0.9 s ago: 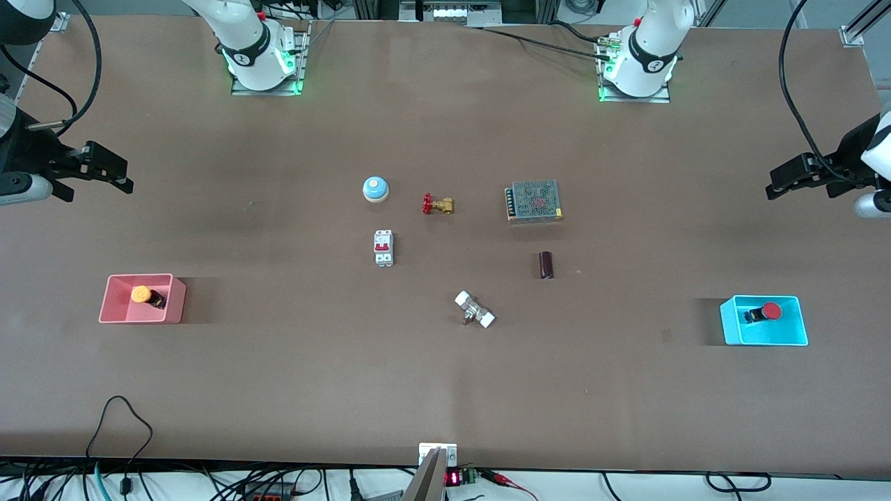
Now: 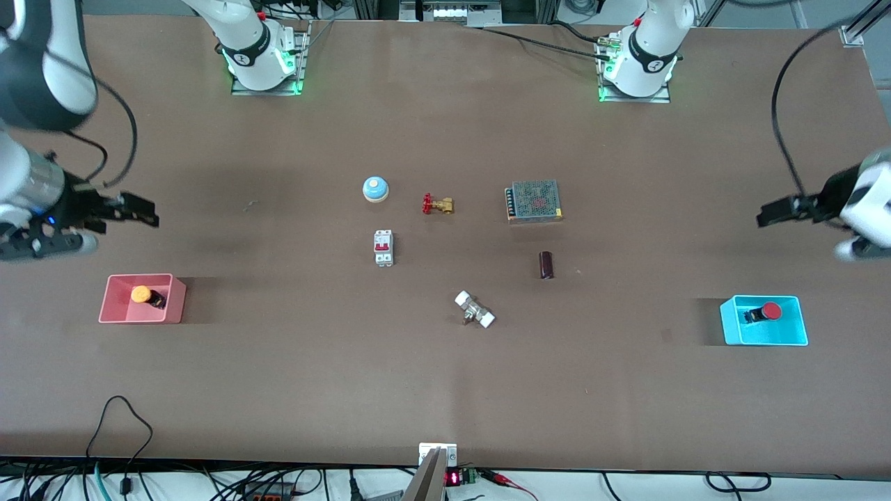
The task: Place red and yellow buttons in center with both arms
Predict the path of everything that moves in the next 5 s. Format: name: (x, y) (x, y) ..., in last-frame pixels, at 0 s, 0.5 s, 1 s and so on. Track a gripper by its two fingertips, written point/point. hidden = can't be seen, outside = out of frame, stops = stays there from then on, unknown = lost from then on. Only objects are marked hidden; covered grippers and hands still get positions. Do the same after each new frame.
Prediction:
yellow push button: (148, 296) (148, 296) (148, 296) (148, 296) (148, 296) (148, 296) (148, 296) (148, 296) (148, 296) (145, 296) (134, 271)
red push button: (763, 313) (763, 313) (763, 313) (763, 313) (763, 313) (763, 313) (763, 313) (763, 313) (793, 304) (753, 273) (694, 255)
robot's left gripper: (759, 224)/(808, 221) (751, 282)/(793, 277) (749, 312)/(786, 309) (747, 310)/(784, 310) (745, 311)/(782, 312) (743, 313)/(775, 315) (747, 314)/(766, 315) (748, 314)/(765, 315) (775, 314)/(795, 316) (738, 269)/(757, 271) (672, 256)/(690, 257)
robot's right gripper: (106, 231)/(154, 225) (109, 273)/(155, 266) (105, 296)/(149, 290) (108, 304)/(150, 299) (116, 301)/(158, 295) (116, 300)/(158, 295) (120, 301)/(160, 296) (128, 301)/(157, 297) (134, 301)/(153, 298) (134, 301)/(152, 298) (105, 277)/(125, 273)

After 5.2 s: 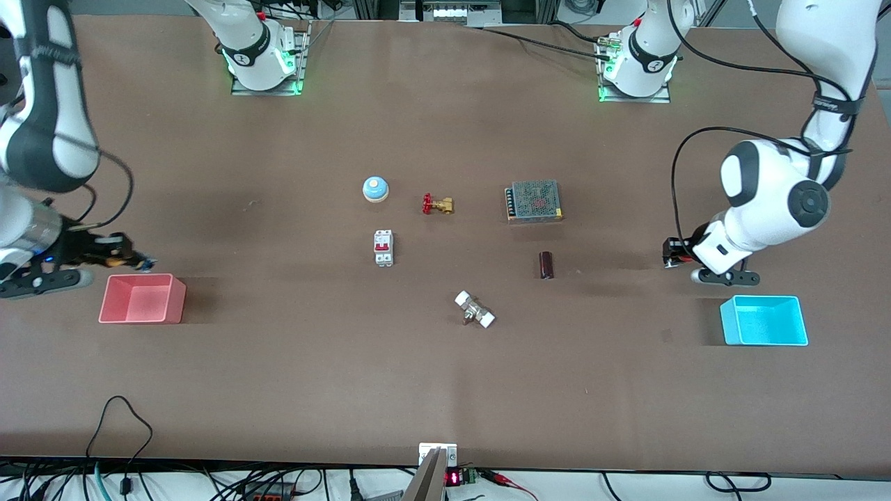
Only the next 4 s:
yellow push button: (129, 257) (251, 260) (273, 263) (293, 267) (314, 270) stops
robot's left gripper: (664, 257)/(681, 258) (654, 252)/(670, 253) (647, 252)/(668, 254) (675, 263)/(714, 266) (722, 265)/(766, 266) (758, 241)/(808, 239) (766, 220)/(817, 217) (764, 219)/(816, 216) (766, 209)/(819, 207)
robot's right gripper: (115, 263)/(135, 259) (238, 265)/(258, 263) (280, 271)/(299, 270) (299, 273)/(317, 273) (302, 273)/(319, 273) (302, 273)/(320, 273) (302, 273)/(321, 273) (290, 277)/(327, 277) (194, 246)/(242, 246)

